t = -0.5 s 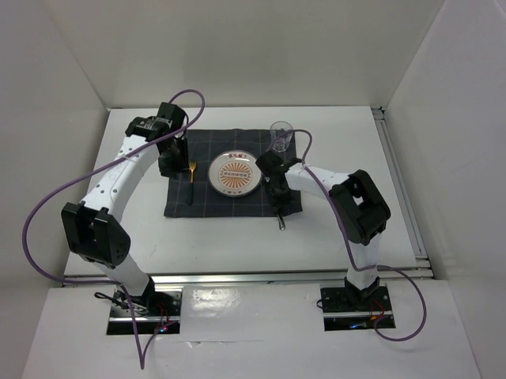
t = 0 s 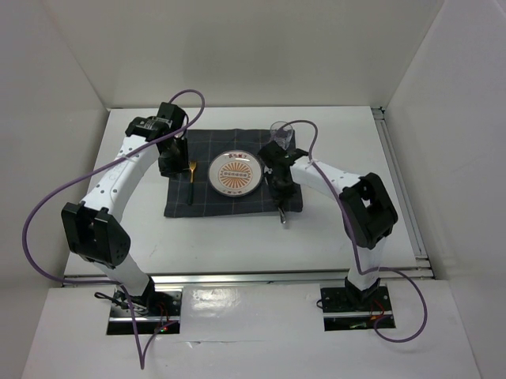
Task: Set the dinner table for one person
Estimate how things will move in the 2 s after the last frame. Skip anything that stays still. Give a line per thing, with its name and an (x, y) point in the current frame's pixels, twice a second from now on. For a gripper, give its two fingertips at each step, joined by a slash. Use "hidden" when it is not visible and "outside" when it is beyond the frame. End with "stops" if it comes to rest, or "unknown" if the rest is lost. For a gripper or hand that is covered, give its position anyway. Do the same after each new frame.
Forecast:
silver table knife: (275, 200) (279, 194) (279, 190) (279, 185) (282, 181)
robot's right gripper: (278, 203)/(282, 202) (284, 198)/(287, 197) (280, 195)/(284, 195) (285, 190)/(288, 190) (277, 186)/(288, 187)

